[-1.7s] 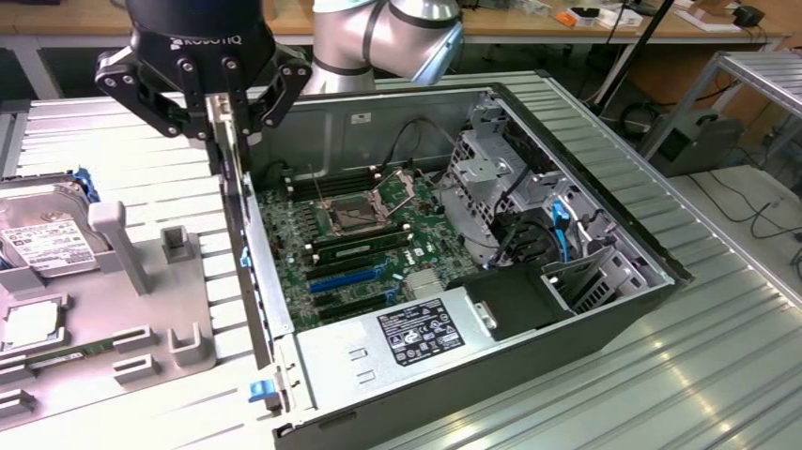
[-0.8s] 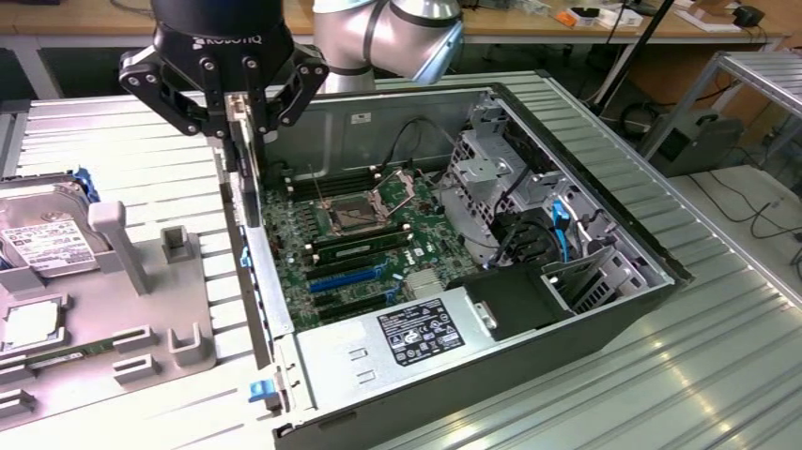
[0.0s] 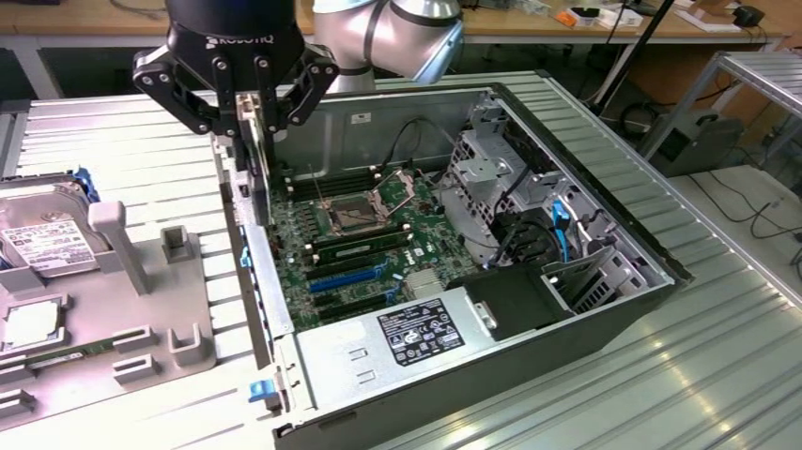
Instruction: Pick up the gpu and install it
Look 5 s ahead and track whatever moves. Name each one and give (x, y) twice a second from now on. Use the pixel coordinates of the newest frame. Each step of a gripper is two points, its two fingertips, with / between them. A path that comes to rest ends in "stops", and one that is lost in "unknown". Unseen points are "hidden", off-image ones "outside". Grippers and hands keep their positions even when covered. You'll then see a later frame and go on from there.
green graphics card with black cooler: (257, 156) (265, 155) (274, 154) (282, 153) (290, 152) (297, 151) (304, 150) (310, 149) (316, 149) (324, 148) (332, 147)
gripper: (267, 158)/(245, 161) (276, 157)/(254, 160) (282, 156)/(261, 159) (290, 155)/(270, 158) (296, 155)/(276, 157) (304, 154)/(284, 156) (311, 153)/(291, 155) (318, 152)/(298, 154) (323, 151)/(304, 153) (330, 150)/(311, 152) (338, 149)/(319, 151)

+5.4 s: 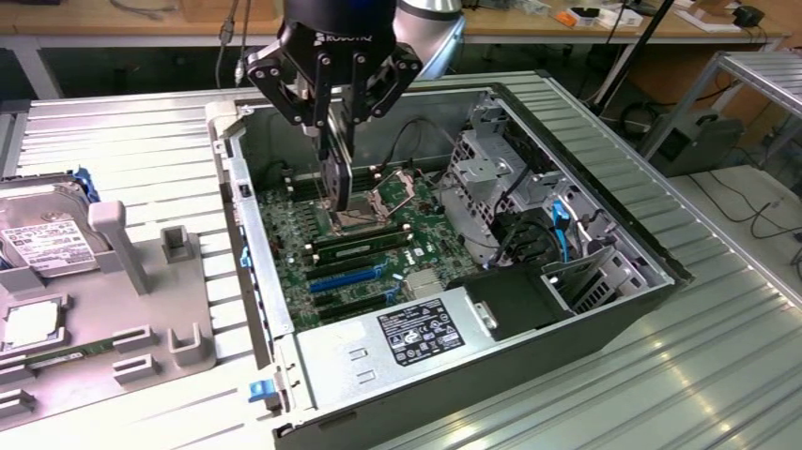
green graphics card with black cooler: (338, 146) (349, 146) (357, 144) (364, 143) (366, 142) (367, 142) (368, 142) (368, 141) (367, 141) stops
gripper: (343, 148)/(324, 151) (353, 147)/(335, 149) (362, 146)/(344, 148) (369, 145)/(351, 147) stops

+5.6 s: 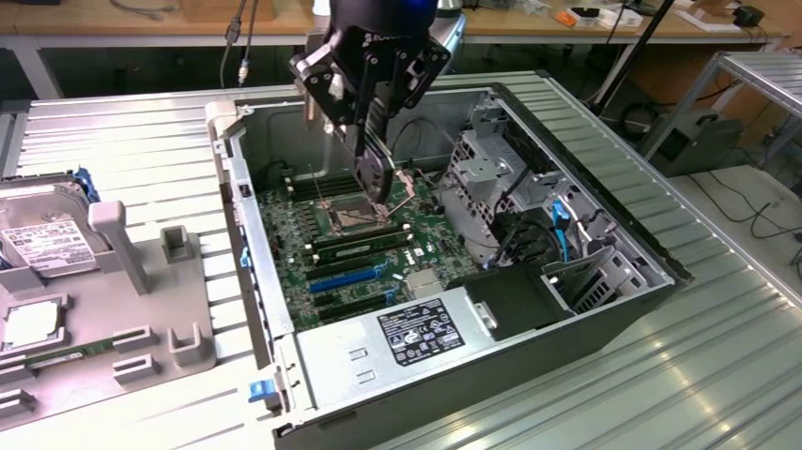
green graphics card with black cooler: (358, 140) (356, 139) (353, 138) (350, 137) (347, 136) (344, 136) (341, 136) (338, 135) (335, 135) stops

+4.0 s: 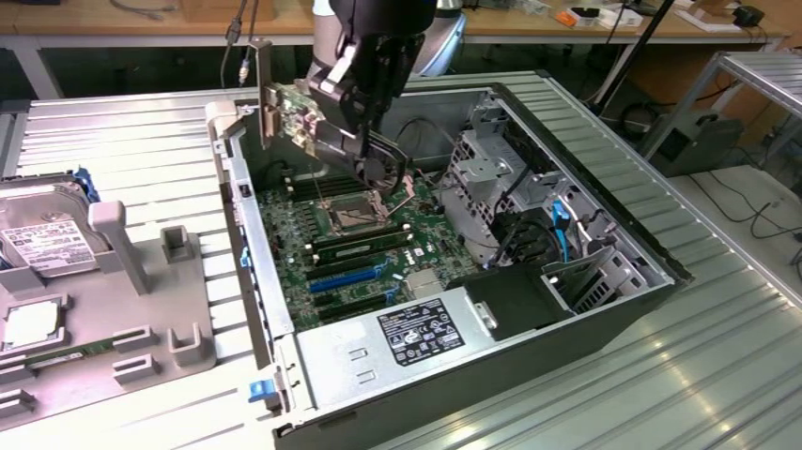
gripper: (365, 140)/(355, 149) (364, 139)/(355, 149) (363, 139)/(355, 150) (362, 139)/(355, 150) (361, 139)/(355, 150) (360, 139)/(355, 150) (359, 139)/(355, 151) (364, 138)/(362, 150) (368, 138)/(367, 150) (375, 137)/(376, 149) (379, 136)/(380, 148)

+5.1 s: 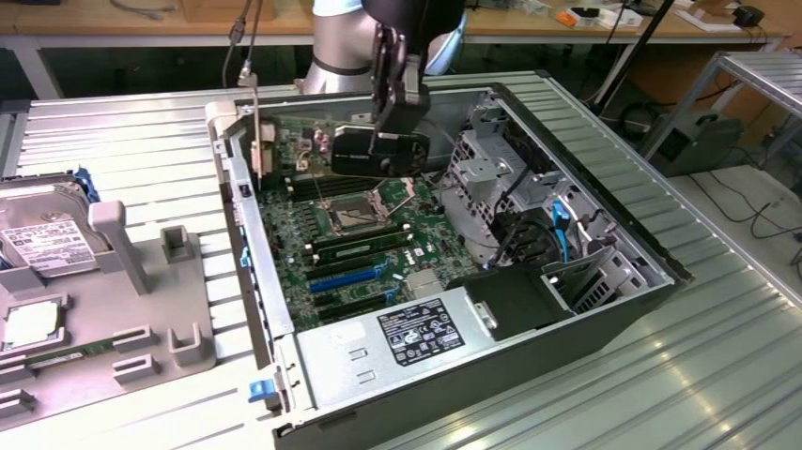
gripper: (379, 136)/(381, 148) (382, 136)/(385, 148) (385, 136)/(389, 148) (386, 136)/(391, 148) (386, 136)/(393, 147) (383, 130)/(390, 142) (377, 120)/(383, 131) stops

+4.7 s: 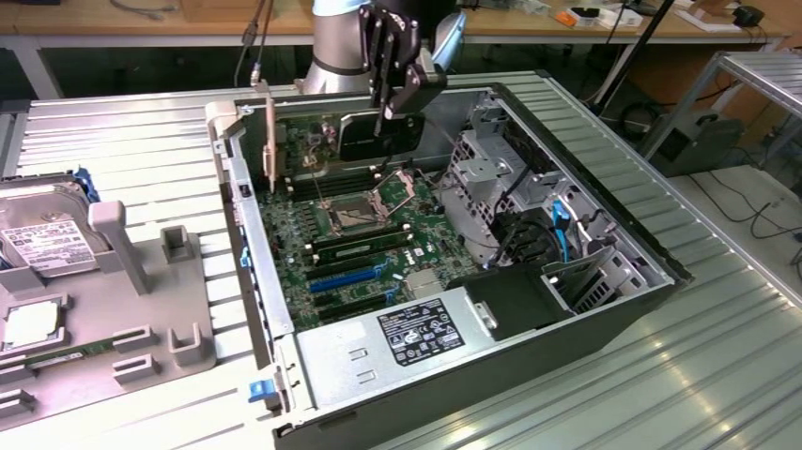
green graphics card with black cooler: (346, 140) (346, 141) (346, 142) (346, 143) (346, 144) (346, 146) (345, 148) (345, 151) stops
gripper: (377, 119)/(383, 129) (377, 119)/(384, 129) (377, 120)/(383, 130) (377, 121)/(383, 132) (377, 123)/(383, 133) (376, 126)/(383, 137) (376, 128)/(382, 139) (376, 131)/(382, 142) (376, 134)/(382, 145) stops

